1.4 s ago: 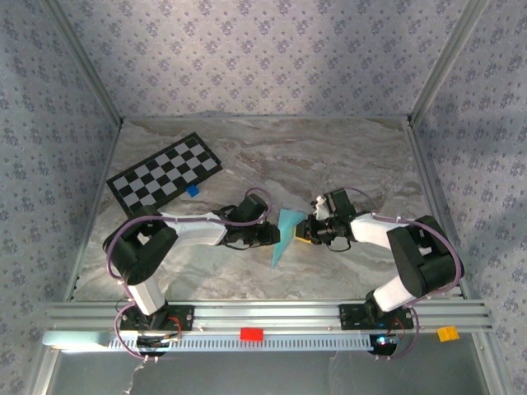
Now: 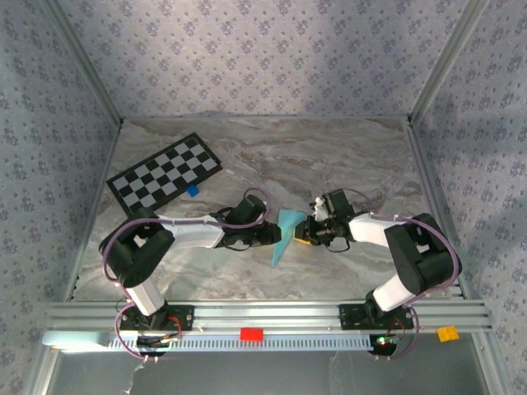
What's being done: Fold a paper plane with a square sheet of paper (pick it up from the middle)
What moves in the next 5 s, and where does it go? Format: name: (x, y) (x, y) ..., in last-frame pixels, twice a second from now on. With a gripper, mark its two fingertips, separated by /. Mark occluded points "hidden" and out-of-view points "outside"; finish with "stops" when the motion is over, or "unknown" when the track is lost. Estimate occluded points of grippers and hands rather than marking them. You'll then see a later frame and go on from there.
light blue paper plane: (286, 231) (287, 231) (287, 231) (287, 231) (274, 228) (258, 225) (256, 229) stops
robot's left gripper: (270, 239)/(279, 237) (276, 243)/(283, 242) (277, 246)/(283, 245) (282, 245)/(285, 244) (277, 240)/(277, 240) (253, 231)/(253, 231) (252, 235)/(252, 235) (252, 236)/(254, 236) (252, 237)/(256, 237) (252, 239)/(255, 239) (254, 239)/(259, 239)
robot's right gripper: (294, 236)/(297, 238) (294, 237)/(297, 239) (294, 238)/(297, 239) (294, 237)/(297, 239) (298, 232)/(301, 234) (306, 224)/(310, 226) (306, 224)/(310, 226) (305, 227)/(309, 228) stops

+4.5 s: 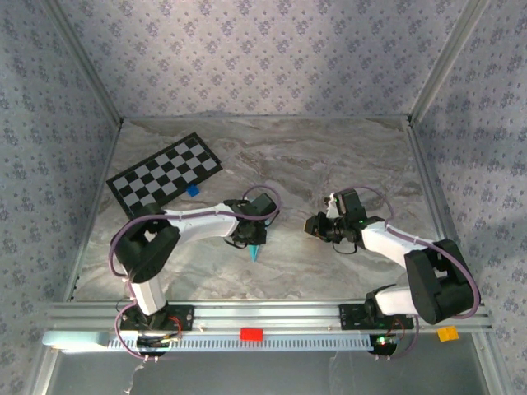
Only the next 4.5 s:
light blue paper plane: (258, 229) (259, 229) (265, 226) stops
robot's left gripper: (252, 238)/(256, 239) (253, 239)/(259, 239) (259, 236)/(268, 237) (261, 234)/(271, 234) (262, 233)/(273, 232) (260, 227)/(274, 226) (235, 215)/(254, 212) (170, 215)/(200, 205) (128, 212)/(158, 199) (135, 203)/(163, 195)
robot's right gripper: (305, 229)/(308, 231) (304, 228)/(308, 230) (304, 226)/(308, 228) (309, 223)/(314, 225) (314, 220)/(320, 222) (322, 215)/(334, 218) (346, 194)/(368, 200) (363, 196)/(386, 201) (350, 194)/(377, 195) (351, 191)/(379, 192)

